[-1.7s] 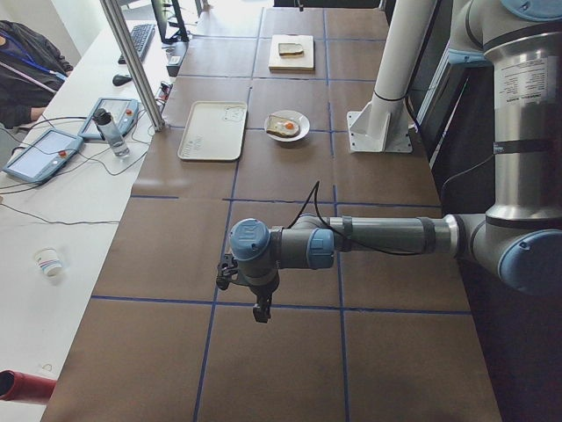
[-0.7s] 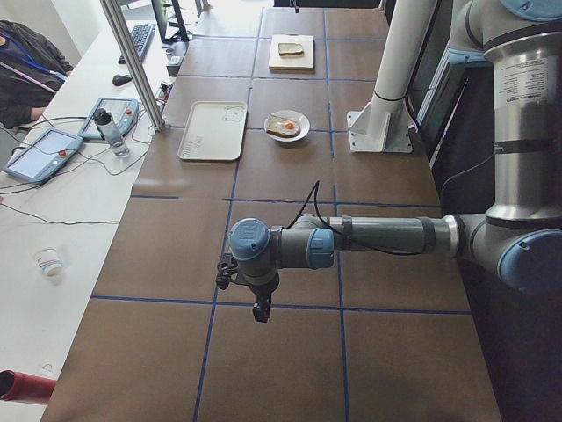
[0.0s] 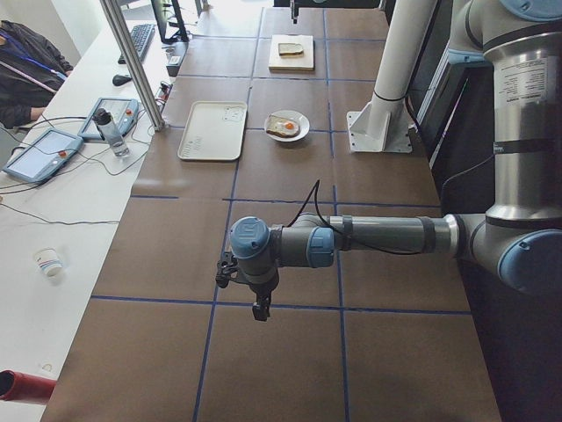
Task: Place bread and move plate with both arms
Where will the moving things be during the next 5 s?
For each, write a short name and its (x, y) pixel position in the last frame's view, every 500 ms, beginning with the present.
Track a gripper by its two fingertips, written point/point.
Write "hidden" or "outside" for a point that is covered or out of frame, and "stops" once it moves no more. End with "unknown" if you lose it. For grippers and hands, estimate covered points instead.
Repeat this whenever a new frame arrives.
plain bread slice: (291, 49) (291, 49) (291, 49) (291, 49) (291, 49) (289, 50) (287, 51) (284, 53) (280, 72) (277, 91) (275, 107)
robot's right gripper: (295, 28)/(293, 24) (294, 43)/(294, 39) (294, 49)/(295, 45) (294, 51)/(294, 47) (294, 51)/(294, 49) (294, 50)/(294, 50) (294, 50)/(294, 50) (287, 47)/(287, 47) (274, 48)/(274, 48) (272, 75)/(272, 75) (281, 102)/(281, 103)

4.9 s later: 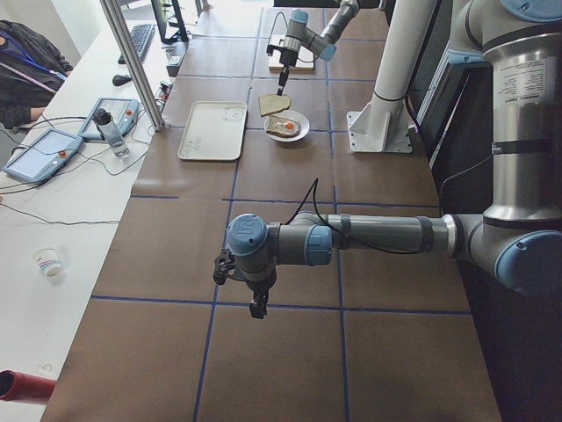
plain bread slice: (274, 105) (278, 112) (283, 119) stops
robot's left gripper: (264, 312)/(271, 282) (264, 312)/(271, 282) (264, 312)/(271, 282) (264, 312)/(271, 282) (263, 312)/(271, 281) (263, 312)/(271, 281) (258, 307)/(266, 277) (244, 296)/(254, 266) (221, 279)/(237, 252) (212, 254)/(226, 229) (233, 216)/(244, 193)
robot's right gripper: (279, 97)/(279, 97) (287, 111)/(287, 111) (291, 115)/(291, 115) (291, 116)/(292, 116) (291, 115)/(292, 114) (279, 95)/(284, 91) (266, 64)/(269, 57) (267, 37)/(264, 29) (280, 13)/(275, 7) (295, 6)/(290, 1) (296, 6)/(292, 1)

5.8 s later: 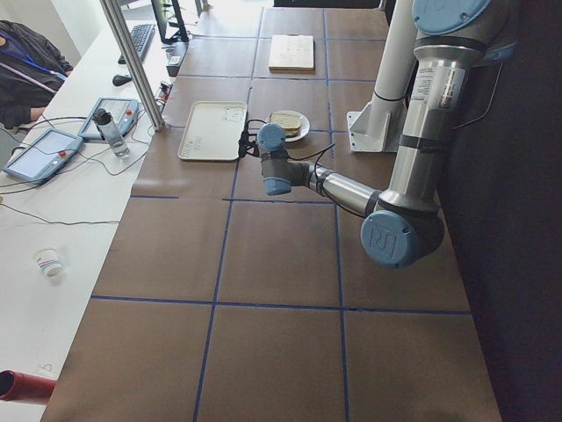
plain bread slice: (284, 121) (284, 121) (284, 121) (284, 121) (284, 121) (284, 119) (285, 117) (285, 115) (285, 114) (280, 108) (271, 99)
white round plate: (287, 126) (287, 126) (287, 126) (287, 126) (287, 126) (287, 124) (286, 121) (287, 120) (288, 118) (282, 113) (274, 105)
toast with fried egg: (283, 127) (283, 127) (283, 127) (283, 127) (283, 127) (283, 124) (283, 122) (283, 121) (284, 119) (278, 113) (270, 105)
robot's left gripper: (267, 170)/(270, 148) (281, 149)/(282, 127) (289, 141)/(289, 120) (291, 142)/(290, 122) (291, 143)/(290, 124) (290, 139)/(289, 127) (290, 135)/(289, 130) (290, 133)/(290, 132) (291, 128)/(291, 127) (291, 121)/(291, 120) (278, 116)/(278, 115)

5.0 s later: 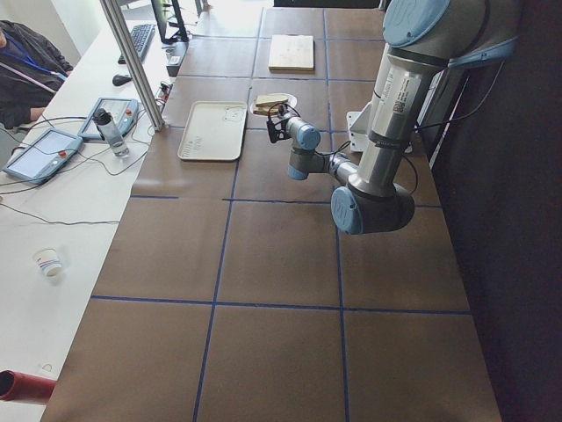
plain bread slice: (271, 99) (242, 105) (230, 111) (219, 117) (210, 123) stops
white round plate: (274, 105) (246, 110) (233, 117) (222, 124) (213, 130) stops
toast with fried egg: (270, 105) (241, 111) (229, 118) (218, 124) (209, 130) stops
robot's left gripper: (278, 116)/(278, 115) (252, 120)/(252, 119) (230, 131)/(229, 130) (223, 133)/(222, 131) (224, 140)/(220, 128) (225, 150)/(219, 130) (223, 163)/(223, 142) (228, 181)/(237, 163) (237, 227)/(251, 207) (270, 284)/(278, 255) (279, 300)/(284, 270)

